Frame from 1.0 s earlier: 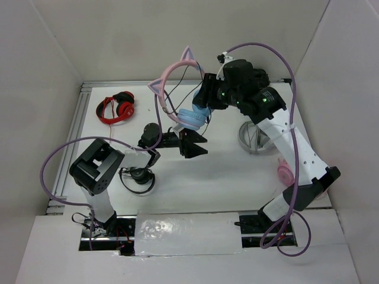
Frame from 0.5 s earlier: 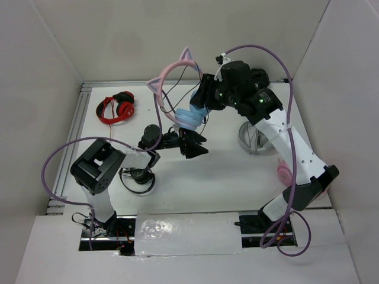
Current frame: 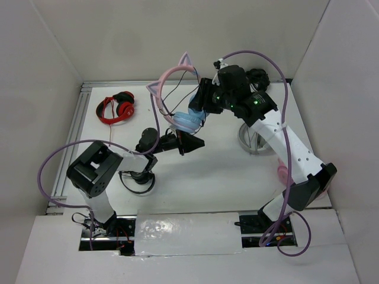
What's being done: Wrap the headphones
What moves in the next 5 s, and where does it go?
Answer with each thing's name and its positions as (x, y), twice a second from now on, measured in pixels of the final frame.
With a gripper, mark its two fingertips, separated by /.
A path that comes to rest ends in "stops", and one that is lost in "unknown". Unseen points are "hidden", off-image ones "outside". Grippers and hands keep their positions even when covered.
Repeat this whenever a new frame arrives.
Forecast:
pink and blue cat-ear headphones: (179, 96) (190, 92) (206, 89) (209, 91) (203, 115) (197, 139) (201, 152) (197, 157) (195, 160) (199, 167) (200, 169)
robot's left gripper: (204, 143)/(204, 143) (191, 155)/(191, 155) (173, 143)/(173, 143) (176, 147)/(176, 147) (169, 131)/(169, 131) (177, 124)/(177, 124) (177, 136)/(177, 136) (182, 137)/(182, 137) (178, 143)/(178, 143) (177, 132)/(179, 145) (170, 124)/(175, 136)
robot's right gripper: (190, 105)/(199, 107) (204, 101)/(214, 103) (225, 101)/(236, 103) (219, 95)/(229, 97) (219, 113)/(227, 107) (206, 133)/(211, 124) (212, 145)/(216, 136) (210, 147)/(212, 138) (207, 152)/(210, 143) (211, 158)/(213, 149) (212, 159)/(214, 150)

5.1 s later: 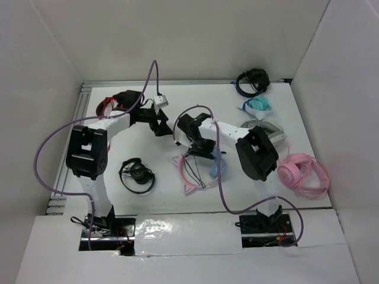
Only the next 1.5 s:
robot's left gripper: (169, 120)/(173, 133) (168, 118)/(173, 132) (158, 102)/(168, 114) (137, 143)/(152, 145)
robot's right gripper: (212, 159)/(214, 150) (210, 163)/(214, 146) (200, 143)/(209, 124) (232, 126)/(251, 130)

